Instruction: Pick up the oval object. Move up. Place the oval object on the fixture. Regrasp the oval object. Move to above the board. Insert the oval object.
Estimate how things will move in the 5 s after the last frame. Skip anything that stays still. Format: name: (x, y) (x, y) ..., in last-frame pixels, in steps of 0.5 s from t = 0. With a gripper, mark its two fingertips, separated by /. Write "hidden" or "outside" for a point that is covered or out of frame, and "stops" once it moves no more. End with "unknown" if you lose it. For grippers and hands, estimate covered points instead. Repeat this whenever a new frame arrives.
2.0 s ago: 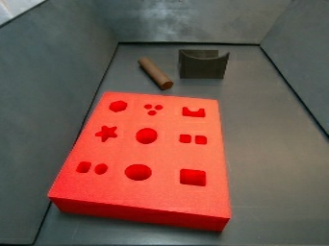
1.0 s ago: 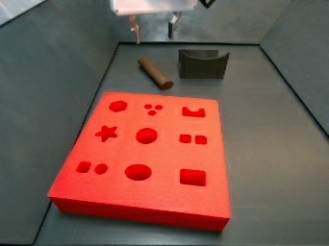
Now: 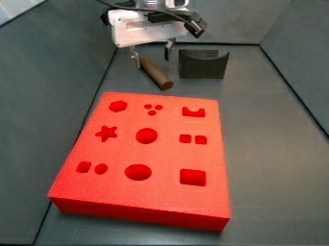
brown oval peg: (155, 73) (157, 73) (158, 73) (159, 71) (160, 68) (160, 58) (160, 42) (162, 27) (169, 28) (175, 29) (182, 26)
gripper: (166, 61)/(141, 67) (163, 65)/(137, 70) (156, 66)/(144, 69) (158, 65)/(147, 68) (159, 65)/(147, 68) (158, 51)/(146, 54) (158, 37)/(146, 39) (158, 16)/(145, 19) (159, 4)/(144, 6) (177, 20)/(161, 20) (192, 26)/(177, 27)

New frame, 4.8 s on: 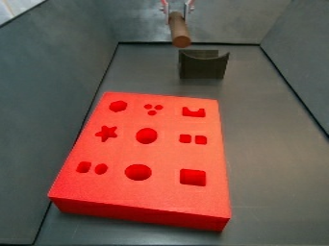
brown oval peg: (179, 29) (187, 20) (196, 11) (204, 2) (207, 7) (208, 21) (207, 40) (206, 52) stops
gripper: (185, 24)/(170, 24) (200, 27)/(184, 28) (213, 8)/(197, 9) (214, 4)/(198, 3) (213, 8)/(198, 8) (210, 36)/(196, 36) (209, 59)/(196, 59) (217, 61)/(189, 60) (222, 40)/(192, 40) (221, 25)/(189, 25) (204, 25)/(172, 24)

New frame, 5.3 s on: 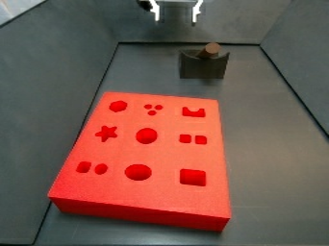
gripper: (193, 25)/(161, 24) (180, 41)/(148, 38) (175, 57)/(147, 46) (173, 59)/(151, 42) (171, 60)/(157, 36) (166, 59)/(162, 28) (160, 59)/(165, 26) (159, 59)/(163, 25) (166, 58)/(166, 24) (181, 59)/(181, 25) (192, 59)/(193, 26)

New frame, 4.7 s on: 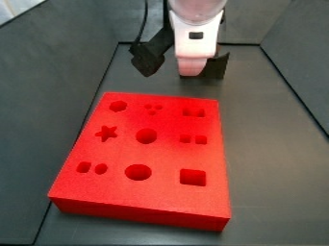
brown oval peg: (206, 53) hidden hidden hidden (212, 22) (213, 10) hidden hidden (142, 3) (144, 4) (148, 8)
gripper: (186, 59)/(187, 25) (196, 60)/(197, 26) (202, 60)/(203, 26) (205, 50)/(206, 35) (211, 31)/(212, 15) (216, 4)/outside outside outside outside outside outside

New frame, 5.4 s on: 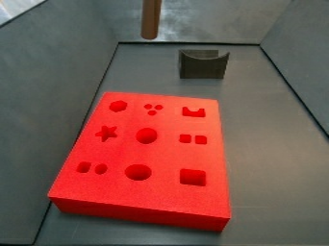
brown oval peg: (152, 10) (154, 13) (156, 15) (156, 32) (153, 68) (154, 94) (154, 110) (151, 115) (148, 119) (144, 124) (142, 127)
gripper: outside outside outside outside (162, 29)/(135, 16) (155, 84)/(142, 65) (147, 102)/(146, 80) (139, 105)/(145, 82) (133, 112)/(143, 90) (128, 120)/(138, 97) (125, 120)/(136, 97)

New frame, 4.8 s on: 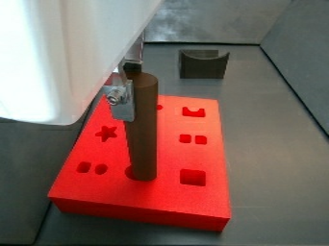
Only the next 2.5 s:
brown oval peg: (142, 127) (141, 126) (132, 127) (121, 132) (121, 129) (125, 137)
gripper: (126, 120)/(136, 97) (124, 118)/(135, 96) (111, 119)/(123, 96) (92, 126)/(107, 103) (93, 123)/(107, 101) (99, 133)/(116, 109)

